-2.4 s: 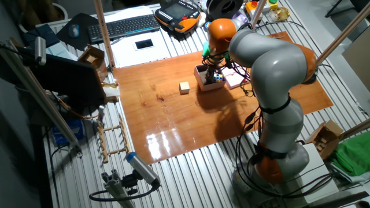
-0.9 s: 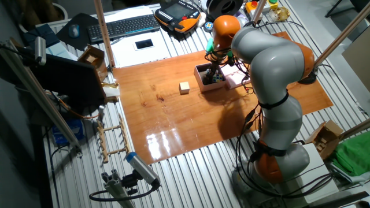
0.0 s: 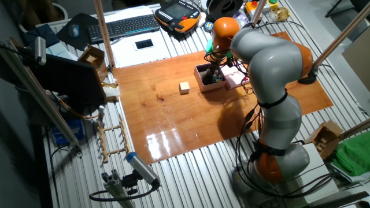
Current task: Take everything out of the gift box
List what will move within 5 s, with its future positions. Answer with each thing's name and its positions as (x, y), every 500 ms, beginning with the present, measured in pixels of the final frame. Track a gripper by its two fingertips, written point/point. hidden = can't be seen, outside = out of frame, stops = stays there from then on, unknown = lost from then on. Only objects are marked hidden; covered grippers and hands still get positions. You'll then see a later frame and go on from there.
small grey and white block: (208, 80) (208, 80) (208, 80) (208, 80) (208, 79) (209, 77) (208, 71) (204, 68) (200, 72) (197, 76) (195, 79)
robot gripper: (205, 80)/(210, 83) (205, 80)/(210, 83) (205, 80)/(210, 83) (206, 81)/(210, 82) (206, 80)/(210, 81) (207, 77)/(211, 78) (206, 71)/(210, 72) (202, 68)/(206, 69) (197, 72)/(201, 73) (194, 76)/(198, 78) (192, 80)/(196, 81)

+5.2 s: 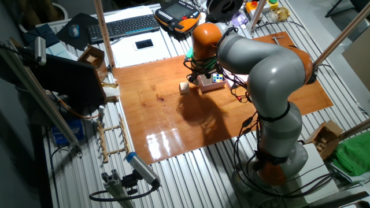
robot gripper: (191, 81)/(195, 81) (190, 82)/(194, 83) (190, 83)/(194, 84) (190, 83)/(194, 84) (190, 84)/(194, 85) (190, 84)/(194, 85) (189, 83)/(194, 84) (189, 81)/(195, 83) (198, 73)/(204, 75) (206, 74)/(211, 76) (208, 76)/(214, 78)

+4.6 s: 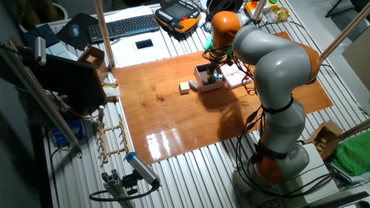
Rubik's cube: (217, 79) (217, 79) (217, 79) (217, 79) (217, 79) (217, 79) (217, 79) (217, 79) (217, 79) (215, 78) (211, 74)

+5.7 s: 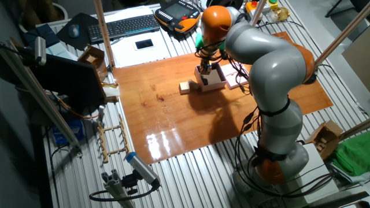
Rubik's cube: (206, 69) (204, 70) (202, 71) (198, 71) (192, 71) (187, 72) (185, 74) (182, 76) stops
robot gripper: (201, 71)/(208, 73) (199, 72)/(206, 74) (197, 73)/(203, 75) (193, 74)/(200, 75) (187, 73)/(193, 75) (182, 74)/(189, 76) (179, 76)/(186, 78) (177, 78)/(184, 80) stops

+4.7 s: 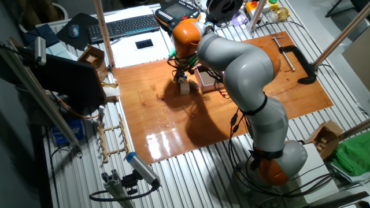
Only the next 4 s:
robot gripper: (175, 79)/(182, 81) (175, 79)/(183, 82) (176, 79)/(183, 82) (176, 79)/(183, 82) (176, 80)/(183, 82) (179, 75)/(186, 76) (189, 69)/(195, 70) (197, 70)/(204, 71) (203, 71)/(209, 72)

